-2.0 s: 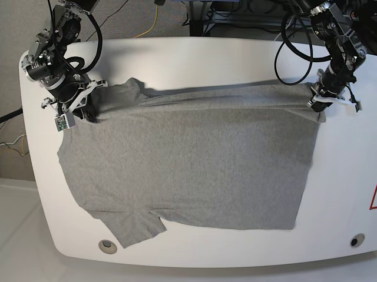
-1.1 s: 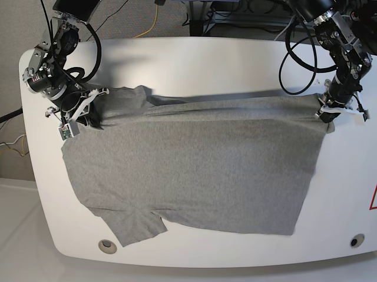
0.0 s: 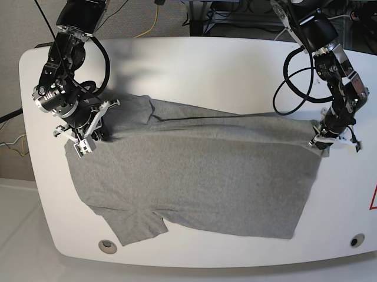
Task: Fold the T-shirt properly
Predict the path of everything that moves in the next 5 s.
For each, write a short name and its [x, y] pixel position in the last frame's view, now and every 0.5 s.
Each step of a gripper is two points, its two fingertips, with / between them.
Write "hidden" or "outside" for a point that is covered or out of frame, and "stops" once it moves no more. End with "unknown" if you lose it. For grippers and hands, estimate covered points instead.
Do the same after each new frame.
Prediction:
robot's left gripper: [325, 147]/[324, 147] [311, 157]/[310, 158] [309, 155]/[309, 156] [310, 155]/[309, 156] [312, 162]/[311, 162] [322, 157]/[302, 165] [326, 152]/[305, 160] [333, 150]/[312, 157] [338, 145]/[318, 154] [340, 142]/[320, 151] [337, 141]/[318, 151]
robot's right gripper: [105, 138]/[105, 138] [101, 136]/[101, 136] [100, 140]/[99, 141] [102, 140]/[101, 140] [104, 139]/[93, 143] [111, 132]/[83, 142] [102, 132]/[74, 142] [91, 124]/[63, 133] [93, 117]/[65, 126] [93, 116]/[66, 125] [94, 112]/[66, 121]

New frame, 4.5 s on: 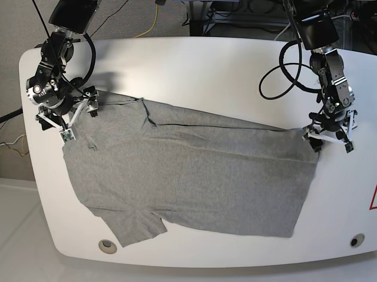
robot's left gripper: [340, 142]/[320, 151] [337, 141]/[318, 151] [323, 149]/[308, 155] [315, 149]/[313, 149] stops
robot's right gripper: [93, 116]/[66, 125] [94, 112]/[66, 121] [94, 112]/[66, 121] [94, 112]/[66, 121] [69, 110]/[41, 113] [63, 106]/[38, 103] [72, 98]/[49, 91] [77, 97]/[55, 90] [84, 104]/[62, 97] [89, 107]/[68, 101] [82, 103]/[79, 102]

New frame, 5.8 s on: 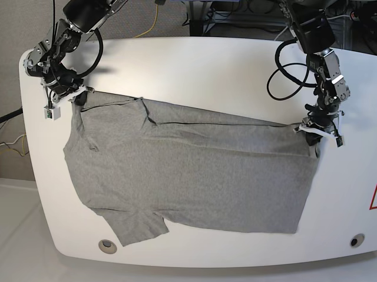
gray T-shirt: [183, 168] [184, 165] [184, 161] [184, 155] [185, 151] [186, 145] [191, 142] [196, 139] [198, 136] [198, 131] [198, 126]
robot's left gripper: [315, 140]/[314, 141] [316, 132]/[315, 132] [313, 122]/[312, 123] [310, 110]/[309, 111] [307, 101]/[306, 102] [310, 96]/[308, 96] [319, 90]/[318, 91] [324, 86]/[323, 86] [325, 82]/[323, 83] [326, 77]/[324, 78] [327, 72]/[325, 72]
robot's right gripper: [82, 104]/[80, 103] [80, 104]/[78, 104] [78, 99]/[76, 98] [78, 94]/[76, 94] [76, 94]/[74, 94] [74, 91]/[72, 91] [74, 90]/[73, 90] [75, 88]/[73, 88] [76, 85]/[74, 85] [76, 78]/[74, 77] [75, 71]/[74, 71]

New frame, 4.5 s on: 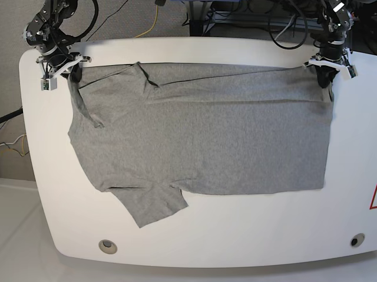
gray T-shirt: [198, 130] [198, 126] [199, 121] [199, 120] [199, 120] [199, 120] [200, 120] [200, 120] [200, 117] [199, 115] [199, 114]
robot's left gripper: [326, 77]/[325, 77] [327, 71]/[326, 72] [327, 66]/[326, 67] [327, 66]/[326, 66] [327, 66]/[326, 66] [331, 66]/[320, 70] [335, 66]/[319, 71] [344, 60]/[329, 66] [348, 56]/[330, 61] [349, 67]/[331, 72] [359, 80]/[340, 86]
robot's right gripper: [76, 77]/[74, 77] [75, 71]/[74, 71] [75, 65]/[74, 65] [76, 63]/[74, 63] [76, 64]/[74, 63] [84, 68]/[66, 66] [83, 68]/[65, 66] [75, 67]/[57, 64] [69, 62]/[50, 58] [68, 59]/[47, 58] [63, 71]/[42, 71]

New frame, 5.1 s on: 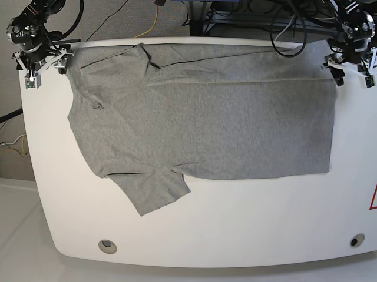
robot's left gripper: [361, 80]/[342, 86] [367, 90]/[349, 95] outside/[363, 124] [367, 146]/[346, 148] [364, 152]/[344, 154] [358, 147]/[338, 148] stops
robot's right gripper: [62, 73]/[41, 72] [58, 84]/[36, 84] [53, 119]/[29, 122] [66, 139]/[43, 145] [81, 151]/[60, 159] [96, 165]/[75, 172] [105, 166]/[86, 170] [113, 167]/[93, 169] [114, 167]/[93, 169] [113, 163]/[96, 163] [114, 157]/[108, 157]

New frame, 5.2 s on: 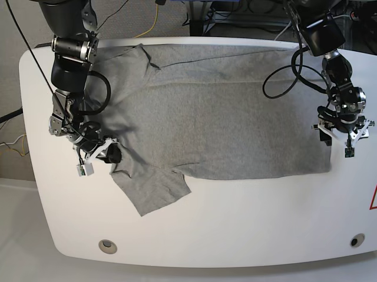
robot's left gripper: [353, 144]/[333, 146] [354, 144]/[334, 146] [358, 156]/[335, 158] [358, 165]/[334, 169] [357, 156]/[336, 164] [350, 155]/[330, 164] [341, 159]/[322, 168] [334, 162]/[314, 171] [327, 165]/[307, 174] [316, 167]/[308, 170] [314, 163]/[313, 163]
robot's right gripper: [118, 157]/[114, 157] [117, 156]/[114, 156] [114, 155]/[111, 155] [113, 155]/[109, 155] [109, 154]/[105, 154] stops

